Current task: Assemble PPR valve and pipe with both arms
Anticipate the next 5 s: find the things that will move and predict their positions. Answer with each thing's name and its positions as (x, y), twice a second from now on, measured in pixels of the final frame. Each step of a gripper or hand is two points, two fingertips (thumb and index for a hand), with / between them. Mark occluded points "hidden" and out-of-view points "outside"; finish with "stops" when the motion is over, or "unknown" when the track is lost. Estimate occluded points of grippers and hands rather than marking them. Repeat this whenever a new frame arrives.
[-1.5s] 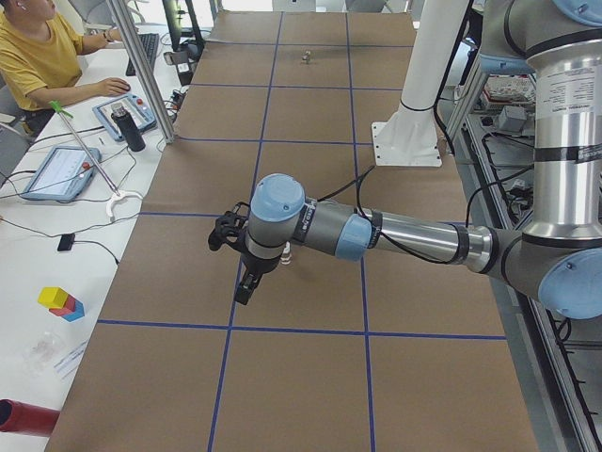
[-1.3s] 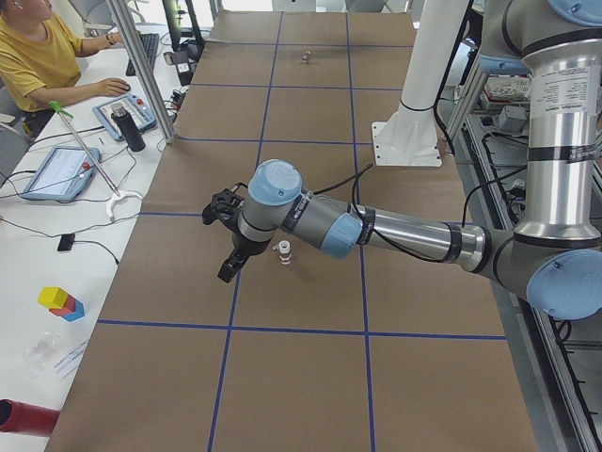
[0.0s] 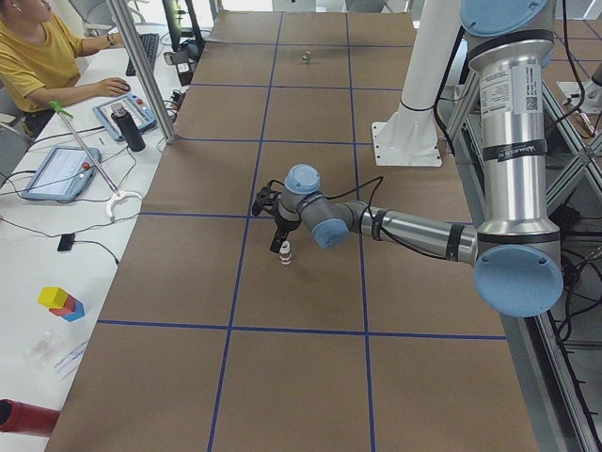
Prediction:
white PPR valve: (284, 252) (284, 252) (284, 252) (284, 252) (284, 252) (283, 248) (278, 226) (282, 185) (285, 156) (287, 144) (288, 133)
robot's left gripper: (274, 250)/(285, 228) (282, 256)/(293, 235) (280, 259)/(291, 238) (278, 261)/(288, 242) (277, 262)/(286, 244) (279, 256)/(284, 246) (270, 231)/(275, 221) (270, 190)/(274, 181) (286, 147)/(288, 139) (285, 135)/(286, 128) (286, 136)/(287, 129)

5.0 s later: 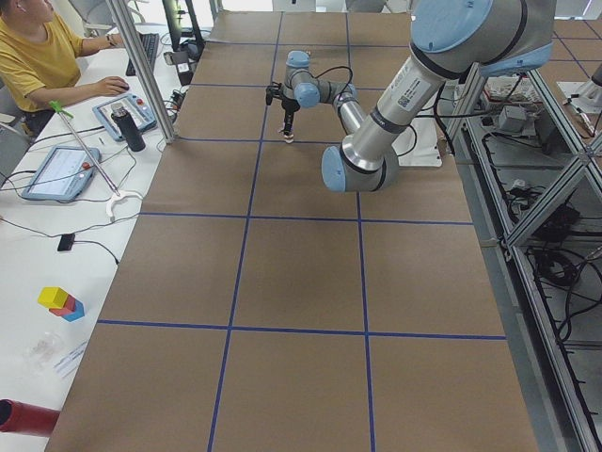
robot's left gripper: (286, 136)/(287, 129) (285, 136)/(288, 122) (278, 137)/(285, 122) (243, 167)/(259, 154) (205, 234)/(226, 214) (212, 296)/(233, 267) (217, 301)/(237, 272) stops
robot's right gripper: (295, 6)/outside (294, 6)/outside (294, 8)/(291, 0) (293, 14)/(292, 7) (299, 30)/(298, 22) (311, 44)/(307, 36) (314, 52)/(308, 44) (310, 59)/(305, 51) (311, 61)/(305, 54) (310, 61)/(307, 58) (307, 61)/(305, 59)

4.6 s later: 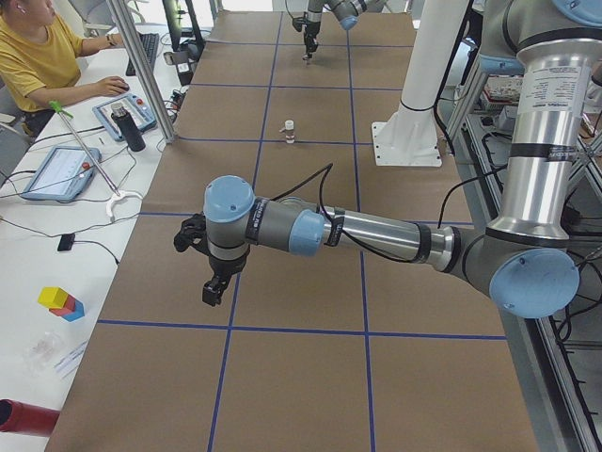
small metal pipe fitting: (307, 57) (300, 61) (291, 67) (288, 78) (285, 88) (284, 98) (285, 107) (286, 113) (287, 116) stops
robot's left gripper: (217, 301)/(237, 272) (218, 303)/(237, 273) (236, 319)/(249, 286) (245, 324)/(257, 291) stops
robot's right gripper: (310, 61)/(308, 58) (303, 63)/(301, 60) (290, 65)/(289, 63) (281, 72)/(281, 69) (285, 90)/(287, 87) (288, 106)/(290, 103) (287, 113)/(290, 110) (287, 116)/(289, 113) stops

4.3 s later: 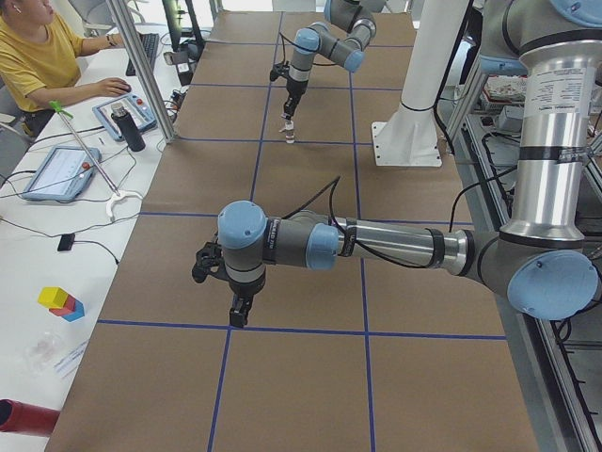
hand on the left: (121, 82)/(131, 88) (121, 82)/(131, 87) (121, 81)/(131, 86) (120, 81)/(130, 85) (118, 80)/(127, 84) (97, 67)/(103, 69) (58, 44)/(58, 44) (19, 21)/(13, 18) (6, 15)/(0, 11) (4, 17)/(0, 12) (2, 19)/(0, 13)
hand on the right: (122, 44)/(131, 40) (122, 44)/(131, 40) (122, 44)/(131, 40) (122, 44)/(131, 40) (122, 44)/(131, 40) (106, 51)/(112, 49) (74, 64)/(75, 64) (43, 77)/(38, 80) (34, 81)/(28, 84) stops
robot's left gripper: (242, 322)/(255, 289) (242, 321)/(255, 288) (242, 321)/(255, 288) (242, 321)/(255, 288) (244, 323)/(257, 290) (253, 329)/(264, 295) (259, 332)/(269, 298) (260, 333)/(270, 299) (266, 333)/(276, 299) stops
robot's right gripper: (288, 121)/(290, 117) (288, 121)/(290, 117) (288, 121)/(290, 118) (286, 123)/(293, 114) (278, 113)/(286, 102) (255, 74)/(262, 65) (251, 36)/(253, 27) (274, 24)/(270, 16) (298, 22)/(294, 14) (304, 15)/(302, 6) (307, 8)/outside

